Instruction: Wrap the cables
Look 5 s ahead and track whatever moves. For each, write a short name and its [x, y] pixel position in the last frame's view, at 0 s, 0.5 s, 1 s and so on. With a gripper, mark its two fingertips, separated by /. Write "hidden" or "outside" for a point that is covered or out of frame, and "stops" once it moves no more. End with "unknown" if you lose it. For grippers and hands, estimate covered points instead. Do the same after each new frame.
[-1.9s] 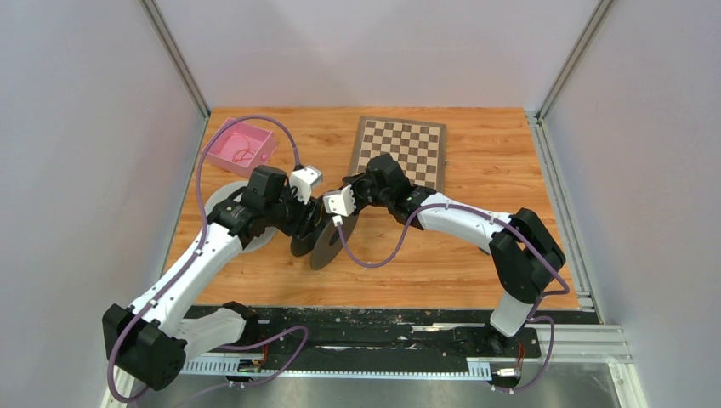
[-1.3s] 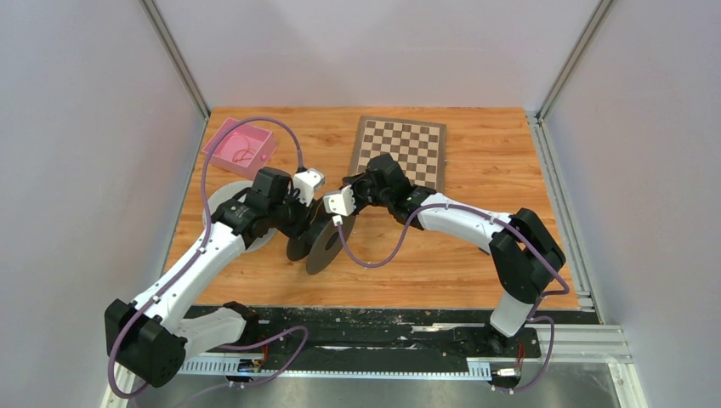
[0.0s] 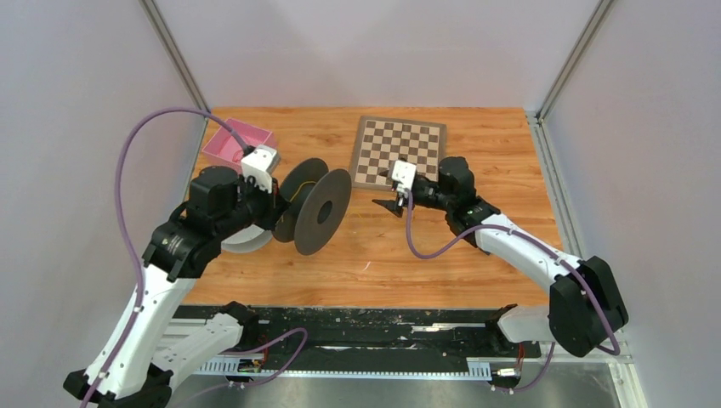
dark grey spool: [312, 206] [304, 187] [311, 179] [303, 153] [301, 138] [297, 136] [296, 140] [294, 137] [292, 128] [285, 119] [273, 121]
thin yellow cable: [306, 187] [291, 174] hidden [306, 192] [324, 201] [327, 185] [325, 183] [319, 183] [320, 186] [319, 189] [311, 191]
robot's left gripper: [291, 203]/[291, 203] [280, 189]/[280, 189] [286, 182]/[286, 182] [281, 160]/[281, 160] [281, 145]/[281, 145] [278, 143]/[278, 143] [275, 149]/[275, 149] [271, 146]/[271, 146] [275, 145]/[275, 145] [261, 123]/[261, 123] [252, 124]/[252, 124]
robot's right gripper: [371, 200]/[378, 175] [360, 200]/[367, 181] [329, 211]/[331, 189] [333, 230]/[334, 224] [330, 259]/[330, 255] [333, 255]/[337, 242] [352, 203]/[362, 182] [338, 197]/[343, 176] [328, 198]/[330, 191] [349, 235]/[350, 234] [349, 240]/[350, 240]

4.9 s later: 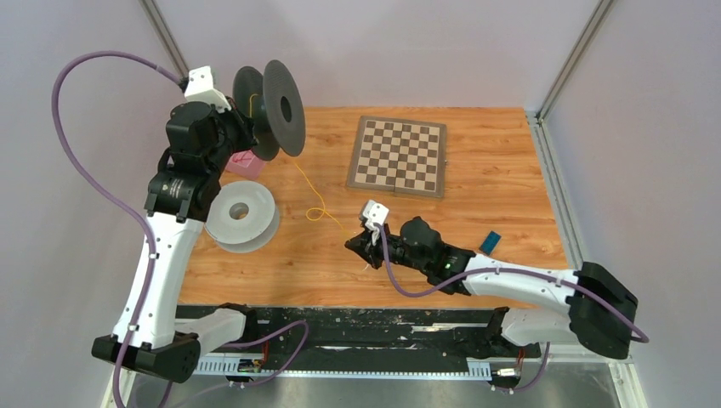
dark grey spool: [269, 110] [288, 166] [298, 174] [307, 181] [313, 183] [308, 159] [297, 146] [294, 161] [306, 176] [310, 184] [313, 191]
thin yellow cable: [309, 192] [320, 188] [329, 179] [337, 171] [344, 165] [339, 176] [328, 185] [311, 206] [308, 204] [311, 205] [318, 202]
robot's left gripper: [252, 119]/[252, 119] [273, 165]/[273, 165] [287, 188]/[287, 188] [302, 204]/[302, 204] [293, 178]/[293, 178] [286, 151]/[286, 151] [277, 157]/[277, 157] [277, 171]/[277, 171] [286, 179]/[286, 179] [294, 181]/[294, 181] [295, 188]/[295, 188]
robot's right gripper: [346, 244]/[346, 243] [348, 187]/[349, 187] [330, 128]/[330, 127] [357, 103]/[358, 102] [386, 164]/[387, 164] [365, 210]/[365, 209] [334, 223]/[334, 223] [313, 233]/[313, 232] [315, 222]/[315, 222] [325, 215]/[325, 214] [333, 196]/[333, 195]

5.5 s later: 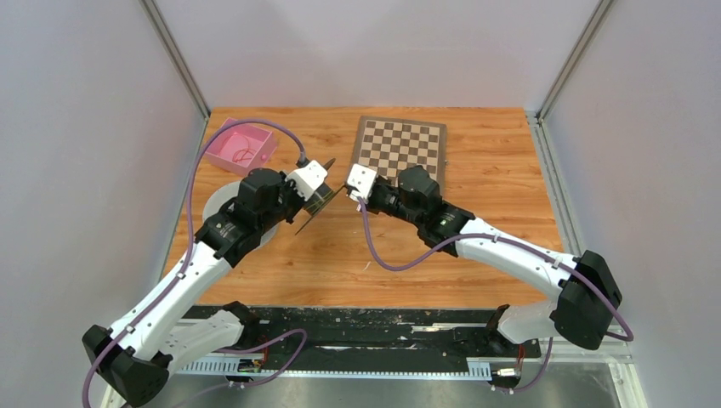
dark grey spool: [317, 198] [322, 205] [328, 210] [329, 210] [328, 202] [331, 192] [335, 179] [330, 169] [321, 156] [316, 150] [311, 149]
thin yellow cable: [324, 200] [329, 203] [333, 202] [329, 196] [328, 191] [337, 197] [344, 199] [340, 193] [333, 185] [327, 180] [321, 179]
robot's left gripper: [302, 192]/[302, 192] [306, 199]/[306, 199] [312, 201]/[312, 201] [309, 202]/[309, 202] [306, 191]/[306, 191] [307, 179]/[307, 179] [309, 168]/[309, 168] [304, 163]/[304, 163] [293, 154]/[293, 154] [289, 155]/[289, 155] [286, 158]/[286, 158]
robot's right gripper: [346, 184]/[346, 183] [361, 188]/[362, 187] [374, 198]/[374, 197] [376, 200]/[376, 199] [375, 199]/[375, 198] [371, 200]/[371, 199] [367, 203]/[367, 202] [352, 196]/[352, 195] [344, 183]/[344, 183] [341, 181]/[341, 181] [327, 180]/[328, 180]

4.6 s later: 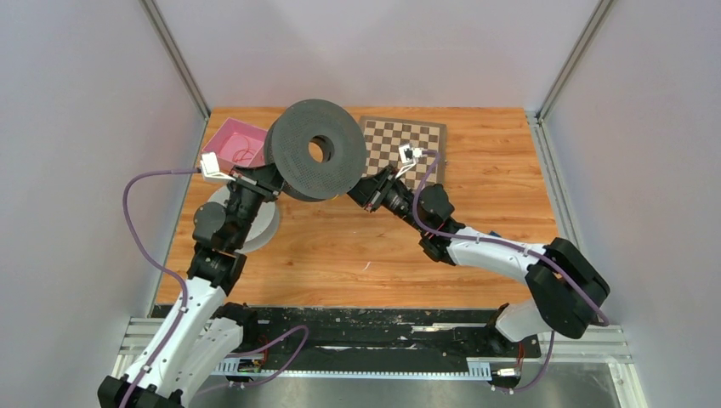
dark grey spool: [315, 151] [309, 148] [303, 144] [301, 144] [302, 146] [302, 148] [304, 151] [307, 153] [308, 153] [309, 153] [322, 160]
thin yellow cable: [327, 179] [318, 179] [310, 179] [302, 178] [294, 177] hidden hidden hidden hidden hidden hidden
robot's left gripper: [290, 156]/[290, 156] [283, 156]/[283, 156] [280, 156]/[280, 156] [279, 158]/[279, 158] [281, 159]/[281, 159] [280, 161]/[280, 161] [282, 163]/[282, 163] [284, 165]/[284, 165] [284, 165]/[284, 165] [285, 164]/[285, 164] [300, 169]/[300, 169]
robot's right gripper: [338, 182]/[339, 182] [324, 176]/[325, 176] [319, 173]/[321, 173] [308, 177]/[310, 176] [300, 179]/[303, 178] [298, 178]/[307, 176] [299, 184]/[312, 179] [302, 200]/[323, 186] [316, 207]/[336, 191] [330, 233]/[346, 216] [387, 184]/[399, 174]

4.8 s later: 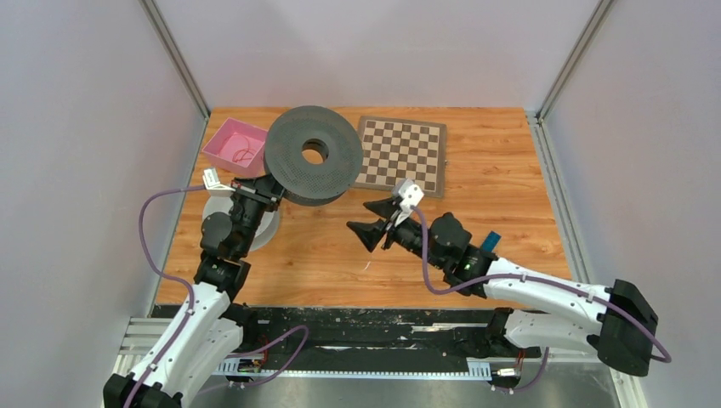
dark grey spool: [313, 156] [332, 166] [336, 167] [335, 163] [333, 159] [333, 155] [329, 154] [325, 154] [328, 158] [331, 161] [340, 172]
robot's left gripper: [290, 166]/[290, 166] [309, 171]/[309, 171] [313, 171]/[313, 171] [312, 168]/[312, 168] [309, 163]/[309, 163] [312, 164]/[312, 164] [309, 164]/[309, 164] [306, 165]/[306, 165] [309, 167]/[309, 167] [309, 168]/[309, 168] [317, 177]/[317, 177]
robot's right gripper: [348, 222]/[363, 205] [396, 173]/[402, 165] [392, 179]/[393, 172] [388, 174]/[388, 173] [359, 179]/[359, 178] [352, 168]/[352, 168] [345, 168]/[346, 168] [345, 168]/[347, 169] [355, 173]/[359, 174] [372, 185]/[379, 184] [391, 172]/[404, 165]

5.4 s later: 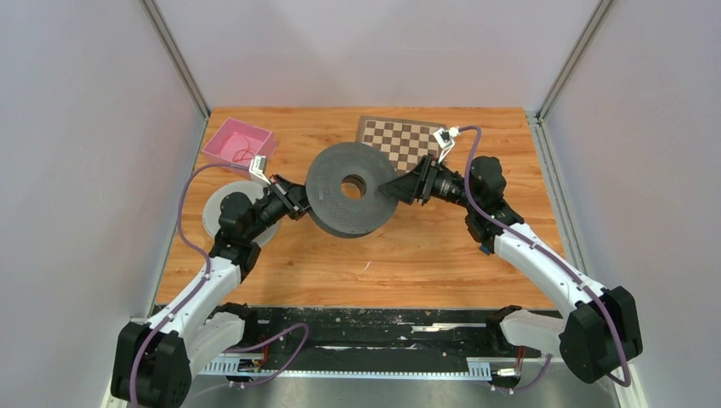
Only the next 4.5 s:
dark grey spool: [351, 189] [350, 196] [353, 198] [359, 202] [368, 210] [360, 232] [359, 240] [363, 240] [367, 239] [370, 239]
robot's left gripper: [328, 189]/[328, 189] [327, 194]/[327, 194] [327, 201]/[328, 200] [326, 211]/[328, 208] [315, 220]/[318, 216] [305, 217]/[310, 213] [312, 219]/[317, 216] [319, 225]/[324, 223] [339, 234]/[343, 233] [333, 233]/[338, 232]
robot's right gripper: [379, 186]/[385, 183] [379, 189]/[379, 189] [383, 190]/[383, 190] [389, 191]/[389, 191] [395, 195]/[395, 196] [382, 218]/[382, 218] [377, 222]/[380, 226] [384, 223]/[386, 225] [390, 220]/[394, 225] [397, 217]/[402, 221]

